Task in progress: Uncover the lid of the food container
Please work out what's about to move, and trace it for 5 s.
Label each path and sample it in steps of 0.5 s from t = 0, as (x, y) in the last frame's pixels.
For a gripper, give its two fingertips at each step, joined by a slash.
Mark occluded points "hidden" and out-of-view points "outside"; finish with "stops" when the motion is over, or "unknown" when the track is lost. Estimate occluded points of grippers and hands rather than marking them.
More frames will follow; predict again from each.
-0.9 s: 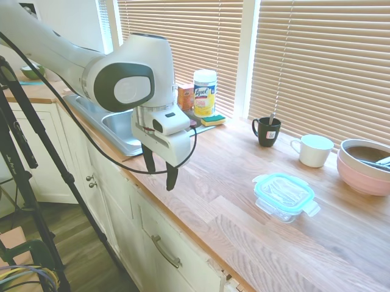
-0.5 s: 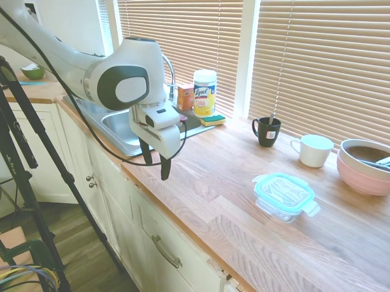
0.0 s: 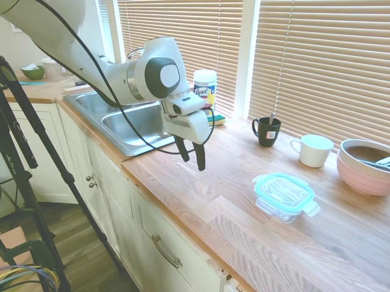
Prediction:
clear lid with turquoise rim: (285, 192) (285, 192) (285, 192) (285, 192) (285, 192) (285, 192) (287, 192) (291, 194) (296, 193) (309, 193) (322, 196)
clear glass food container: (283, 200) (283, 200) (283, 200) (283, 200) (283, 200) (283, 200) (285, 201) (290, 203) (292, 204) stops
gripper: (202, 168)/(188, 160) (225, 156)/(211, 159) (253, 158)/(237, 167) (258, 170)/(243, 181) (269, 171)/(254, 184) (272, 172)/(257, 186) (270, 175)/(262, 183) (269, 178)/(265, 181) (273, 172)/(273, 172) (291, 166)/(291, 166) (315, 165)/(315, 165)

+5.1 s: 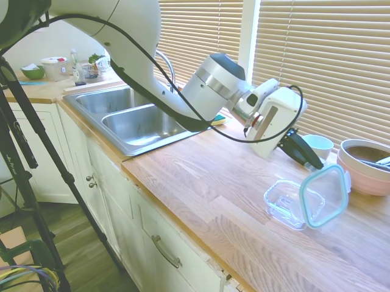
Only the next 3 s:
clear lid with turquoise rim: (324, 196) (339, 181) (318, 148) (268, 133) (234, 138) (232, 148) (235, 159)
gripper: (320, 168)/(320, 168) (346, 159)/(346, 159) (311, 108)/(311, 108) (259, 103)/(259, 103) (231, 119)/(231, 119) (240, 137)/(240, 137) (247, 158)/(247, 158)

